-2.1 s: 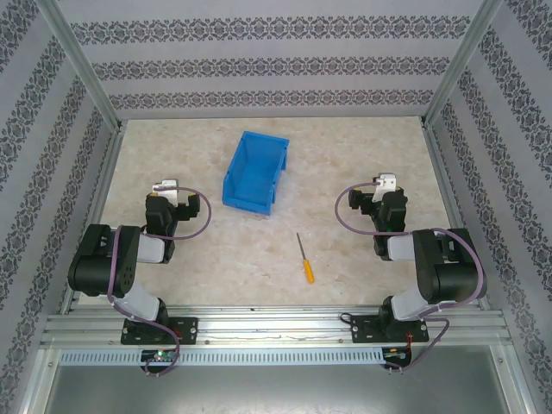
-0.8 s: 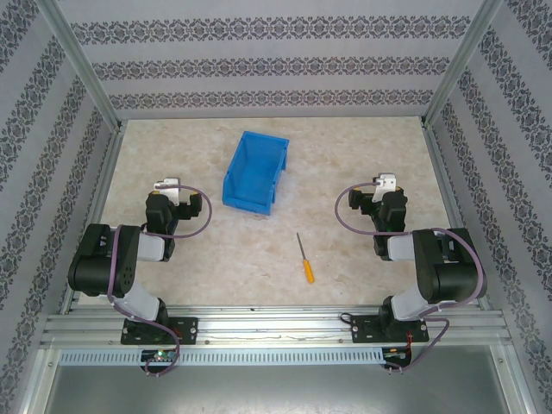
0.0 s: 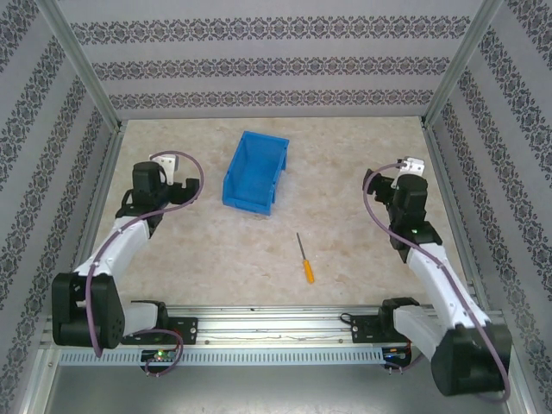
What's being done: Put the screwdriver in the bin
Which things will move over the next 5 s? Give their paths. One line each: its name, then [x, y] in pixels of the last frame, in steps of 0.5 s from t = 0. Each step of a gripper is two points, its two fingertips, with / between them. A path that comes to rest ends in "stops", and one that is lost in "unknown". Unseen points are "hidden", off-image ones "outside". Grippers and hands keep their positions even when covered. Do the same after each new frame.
orange-handled screwdriver: [305, 259] [305, 259] [305, 259] [305, 259] hidden hidden hidden hidden hidden hidden [268, 193]
left gripper: [155, 179]/[190, 181] [154, 181]/[184, 187] [154, 183]/[180, 192] [155, 184]/[181, 193] [156, 184]/[182, 193] stops
right gripper: [379, 179]/[417, 184] [335, 214]/[370, 215] [299, 245]/[331, 242] [297, 256]/[325, 253] [297, 265]/[321, 260] [299, 265]/[317, 261] [301, 265]/[313, 262] [304, 265]/[310, 263] [304, 261]/[310, 260] [297, 237]/[303, 235] [259, 189]/[265, 187]

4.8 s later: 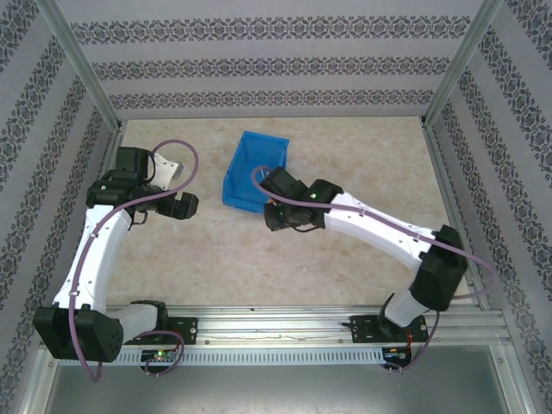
orange-handled screwdriver: [268, 193] hidden hidden hidden hidden hidden [262, 184] [264, 186] stops
left gripper: [160, 183]/[186, 195] [160, 183]/[185, 195] [160, 182]/[185, 194] [160, 182]/[185, 194] [160, 181]/[186, 193] [160, 181]/[187, 193] [160, 180]/[188, 191] [160, 179]/[189, 189] [160, 179]/[190, 187] [156, 188]/[188, 193] [151, 201]/[186, 202]
right gripper: [267, 199]/[273, 198] [248, 173]/[254, 172] [250, 163]/[256, 162] [260, 154]/[266, 154] [263, 150]/[271, 150] [262, 146]/[280, 148] [267, 147]/[293, 149] [284, 155]/[313, 155] [301, 163]/[332, 160] [326, 178]/[361, 176] [353, 194]/[392, 195]

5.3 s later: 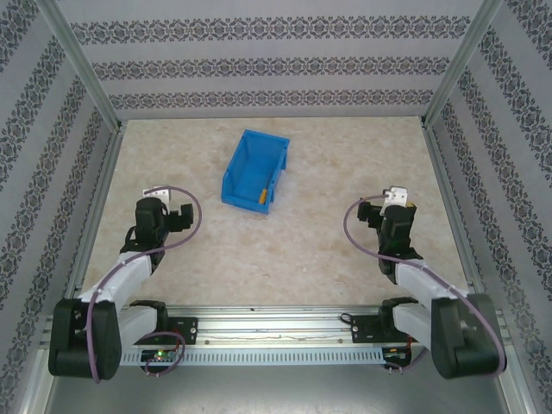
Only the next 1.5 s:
left gripper: [148, 208]/[185, 208] [149, 203]/[187, 203] [150, 198]/[189, 197] [151, 196]/[189, 195]
right gripper: [369, 204]/[411, 206] [359, 198]/[402, 198] [357, 194]/[401, 192] [357, 191]/[400, 190]

